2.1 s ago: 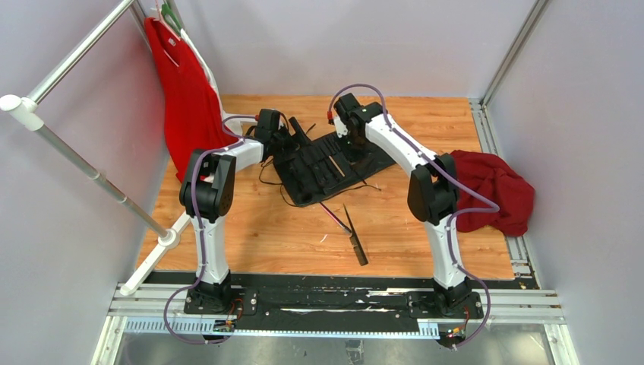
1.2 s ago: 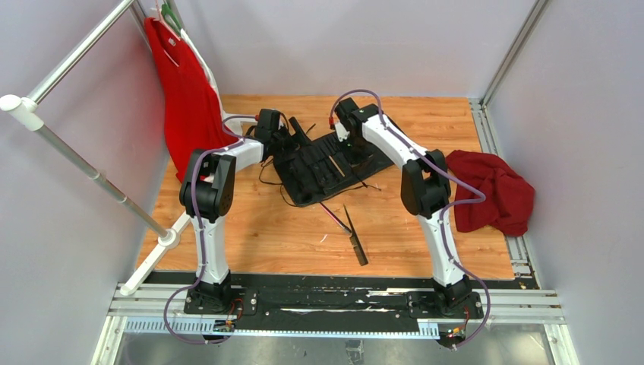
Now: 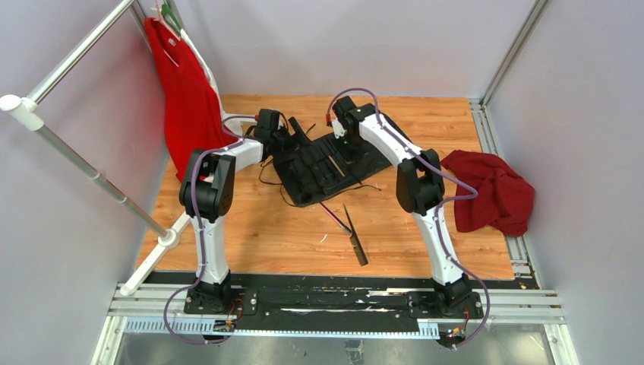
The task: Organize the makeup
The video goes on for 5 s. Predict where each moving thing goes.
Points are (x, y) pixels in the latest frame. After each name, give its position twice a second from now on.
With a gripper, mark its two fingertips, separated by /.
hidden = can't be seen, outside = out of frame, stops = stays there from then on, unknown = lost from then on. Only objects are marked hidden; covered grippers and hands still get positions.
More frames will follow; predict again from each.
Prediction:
black makeup brush: (350, 166) (347, 164) (345, 162) (345, 162) (344, 160) (342, 158) (341, 156) (340, 155) (337, 154) (332, 154) (331, 155)
robot's left gripper: (293, 157)/(311, 144) (293, 157)/(311, 144) (293, 157)/(311, 144) (293, 157)/(311, 144) (293, 157)/(311, 144) (293, 157)/(311, 144) (293, 157)/(311, 144) (293, 157)/(311, 144) (288, 157)/(305, 144) (284, 157)/(301, 143) (288, 141)/(304, 126)
robot's right gripper: (350, 170)/(350, 170) (347, 168)/(347, 168) (345, 165)/(345, 165) (344, 167)/(345, 167) (343, 165)/(343, 165) (341, 163)/(341, 163) (339, 160)/(341, 160) (340, 158)/(346, 155) (352, 140)/(360, 137) (356, 164)/(363, 160) (355, 170)/(363, 167)

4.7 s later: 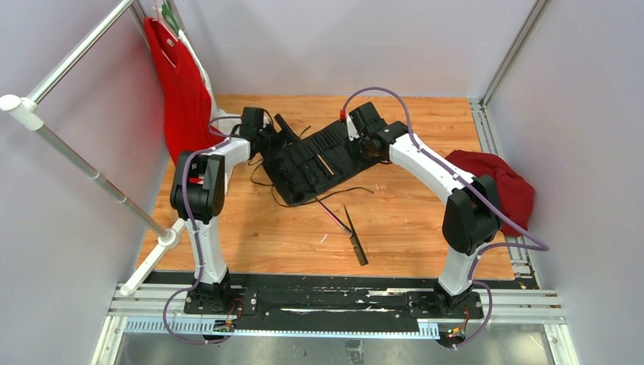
black makeup brush roll: (333, 157) (332, 157) (332, 157) (332, 158) (333, 159) (333, 161) (332, 166) stops
black makeup brush: (331, 155) (331, 155) (331, 155) (331, 156) (332, 157) (332, 159) (331, 164) stops
robot's left gripper: (284, 154)/(300, 139) (299, 125)/(315, 111) (314, 126)/(330, 114) (321, 134)/(337, 122) (323, 142)/(339, 131) (323, 146)/(339, 136) (322, 151)/(338, 141) (324, 155)/(340, 146) stops
robot's right gripper: (356, 169)/(363, 165) (357, 169)/(364, 166) (360, 172)/(368, 168) (361, 175)/(368, 172) (361, 177)/(369, 173) (356, 161)/(363, 158) (361, 151)/(369, 149) (367, 161)/(374, 159) (348, 199)/(354, 194) (347, 215)/(352, 211) (340, 224)/(344, 220)

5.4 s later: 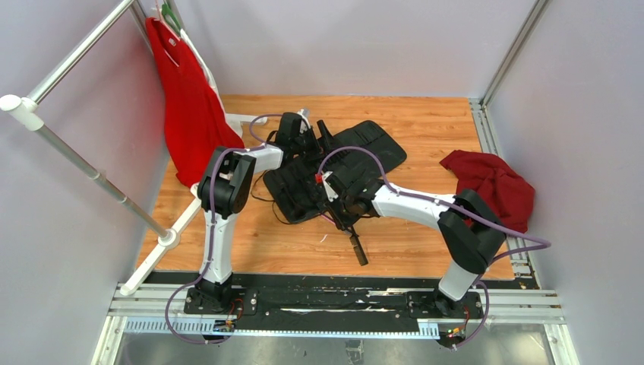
thin dark makeup brush: (337, 223) (337, 223) (337, 222) (338, 220) (347, 222) (355, 214) (356, 192) (353, 176) stops
robot's right gripper: (339, 227)/(343, 223) (339, 228)/(343, 225) (340, 228)/(341, 227) (341, 225)/(341, 225) (351, 225)/(352, 225) (360, 220)/(360, 220) (360, 193)/(360, 193) (351, 178)/(352, 178) stops

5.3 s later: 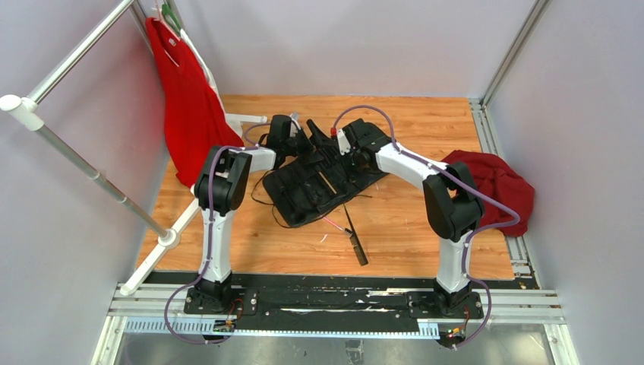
thin dark makeup brush: (350, 177) (350, 178) (350, 179) (349, 178) (344, 173) (340, 169) stops
robot's right gripper: (349, 180)/(350, 180) (350, 182)/(350, 182) (350, 184)/(351, 184) (349, 184)/(350, 184) (343, 179)/(344, 179) (339, 176)/(339, 176) (337, 174)/(337, 174) (333, 172)/(336, 171) (331, 173)/(337, 170) (345, 172)/(352, 169) (347, 173)/(354, 169)

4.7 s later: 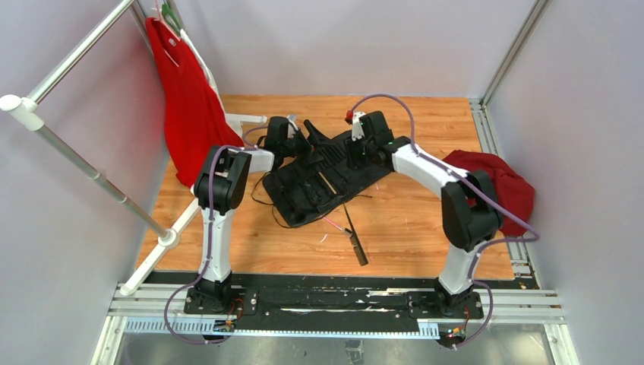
pink makeup brush: (335, 225) (335, 225) (335, 225) (335, 225) (335, 225) (336, 225) (339, 224) (345, 219) (352, 214) (357, 186) (349, 174)
robot's right gripper: (349, 165)/(356, 162) (343, 205)/(349, 200) (343, 229)/(349, 223) (338, 229)/(344, 223) (336, 231)/(341, 226) (337, 228)/(337, 228) (344, 230)/(344, 230) (356, 223)/(356, 223) (358, 217)/(358, 217) (360, 185)/(360, 185) (353, 177)/(353, 177)

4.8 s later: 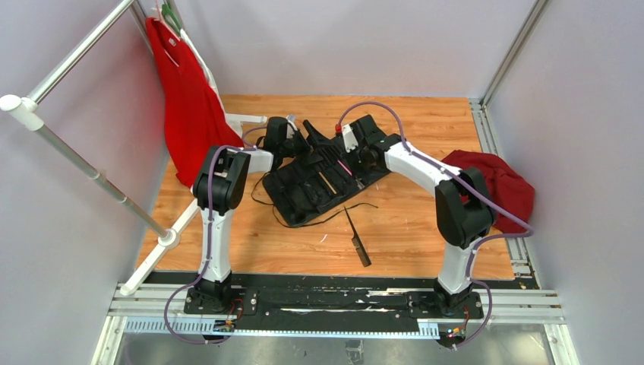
pink makeup brush: (350, 174) (348, 175) (348, 177) (346, 175) (345, 173) (342, 170) (339, 167) stops
robot's right gripper: (355, 177)/(355, 177) (354, 178)/(354, 178) (355, 181)/(355, 181) (353, 181)/(353, 181) (350, 177)/(350, 177) (346, 174)/(346, 174) (343, 171)/(343, 171) (342, 171)/(342, 171) (341, 171)/(341, 171) (339, 171)/(343, 169) (343, 173)/(348, 169)

